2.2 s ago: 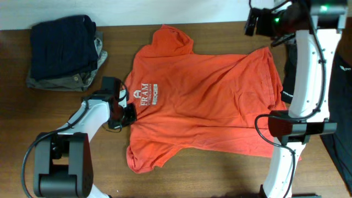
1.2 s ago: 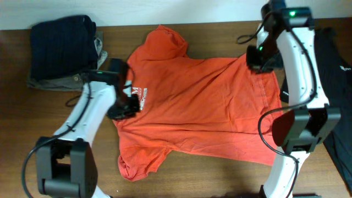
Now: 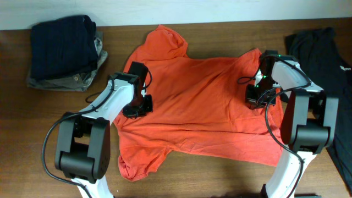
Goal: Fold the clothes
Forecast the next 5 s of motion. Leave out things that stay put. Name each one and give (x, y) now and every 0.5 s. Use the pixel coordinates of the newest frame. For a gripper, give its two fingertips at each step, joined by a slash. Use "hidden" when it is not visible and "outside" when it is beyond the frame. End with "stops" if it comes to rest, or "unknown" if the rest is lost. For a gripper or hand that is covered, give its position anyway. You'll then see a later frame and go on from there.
robot's left gripper: (142, 114)/(143, 114) (133, 113)/(133, 113) (124, 107)/(124, 107) (113, 106)/(113, 106) (98, 82)/(102, 81) (86, 97)/(117, 89) (118, 136)/(138, 133) (139, 160)/(139, 160) (140, 165)/(140, 165) (136, 167)/(136, 167) (129, 168)/(129, 168)
robot's right gripper: (252, 108)/(252, 108) (261, 107)/(261, 107) (261, 106)/(262, 106) (266, 102)/(266, 102) (282, 70)/(296, 75) (289, 70)/(310, 79) (270, 113)/(288, 120) (255, 136)/(263, 141) (257, 140)/(260, 142) (264, 142)/(266, 144) (268, 141)/(270, 143)

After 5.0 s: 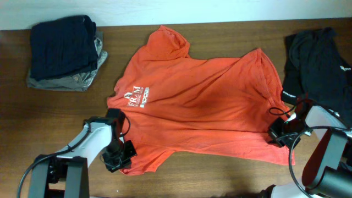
robot's left gripper: (129, 168)/(129, 168) (124, 177)/(124, 177) (115, 155)/(118, 153) (114, 114)/(132, 106) (131, 111)/(131, 111) (125, 109)/(125, 109) (116, 108)/(116, 108) (93, 110)/(93, 110) (120, 80)/(125, 79) (133, 78)/(135, 77) (135, 75)/(136, 74)
robot's right gripper: (268, 141)/(270, 143) (273, 135)/(275, 137) (280, 97)/(290, 107) (251, 71)/(265, 75) (256, 93)/(256, 93) (256, 99)/(256, 99) (264, 99)/(264, 99) (262, 92)/(263, 92) (270, 58)/(270, 59) (256, 68)/(256, 68) (254, 75)/(254, 75)

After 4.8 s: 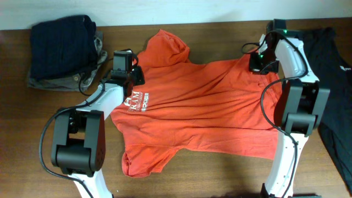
orange t-shirt: (197, 107) (196, 107) (191, 106) (190, 106) (190, 106) (190, 106) (190, 106) (191, 105) (193, 104) stops
robot's left gripper: (134, 72)/(135, 72) (134, 76)/(135, 76) (119, 77)/(120, 76) (116, 72)/(118, 72) (136, 38)/(138, 38) (146, 53)/(147, 53) (141, 52)/(141, 52) (125, 52)/(126, 52) (118, 49)/(119, 49) (141, 21)/(143, 21) (154, 40)/(155, 40)
robot's right gripper: (254, 73)/(254, 73) (256, 76)/(256, 76) (258, 75)/(258, 75) (261, 71)/(261, 71) (258, 51)/(258, 51) (251, 57)/(251, 57) (252, 63)/(252, 63) (260, 64)/(260, 64) (268, 65)/(268, 65) (253, 48)/(275, 52) (234, 57)/(254, 61)

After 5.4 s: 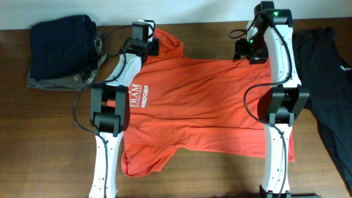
robot's left gripper: (151, 41)/(151, 41) (137, 41)/(137, 41) (122, 43)/(127, 43) (130, 31)/(142, 31) (137, 38)/(149, 38) (144, 41)/(154, 41) (143, 42)/(150, 42) (143, 43)/(150, 43) (145, 43)/(145, 43) (145, 43)/(145, 43) (143, 45)/(143, 45)
robot's right gripper: (234, 61)/(249, 63) (236, 64)/(249, 66) (236, 64)/(249, 66) (234, 62)/(254, 65) (236, 62)/(256, 65) (239, 60)/(259, 63) (265, 43)/(288, 48) (257, 50)/(278, 53) (258, 53)/(269, 55) (261, 55)/(263, 55) (265, 57)/(265, 57)

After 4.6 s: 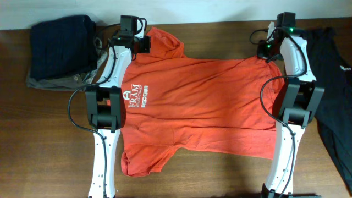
orange t-shirt: (195, 103) (195, 104) (195, 106) (195, 107) (195, 110) (195, 113) (195, 115) stops
robot's left gripper: (145, 43)/(145, 43) (140, 45)/(140, 45) (130, 39)/(130, 39) (127, 48)/(127, 48) (118, 59)/(118, 59) (118, 72)/(118, 72) (118, 78)/(118, 78) (121, 82)/(121, 82) (132, 97)/(132, 97) (121, 97)/(129, 98) (118, 93)/(133, 94)
robot's right gripper: (261, 56)/(262, 56) (266, 57)/(266, 57) (267, 60)/(268, 60) (273, 58)/(273, 58) (276, 67)/(276, 67) (276, 68)/(277, 69) (278, 67)/(281, 68) (273, 75)/(281, 78) (268, 70)/(283, 75) (267, 65)/(284, 71) (263, 67)/(274, 71)

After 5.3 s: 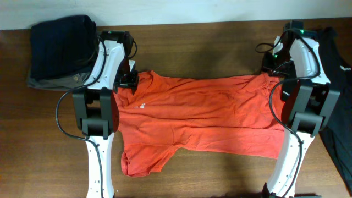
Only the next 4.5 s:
robot's left gripper: (118, 92)/(134, 93) (118, 92)/(134, 93) (119, 92)/(133, 93) (112, 93)/(122, 93) (109, 94)/(119, 94) (108, 94)/(120, 94) (107, 94)/(119, 94) (123, 81)/(135, 81) (129, 84)/(142, 86) (136, 86)/(136, 86)
robot's right gripper: (260, 72)/(269, 75) (265, 74)/(265, 74) (267, 78)/(267, 78) (277, 89)/(277, 89) (282, 90)/(282, 90) (282, 96)/(282, 96) (289, 99)/(303, 105) (271, 93)/(289, 100) stops

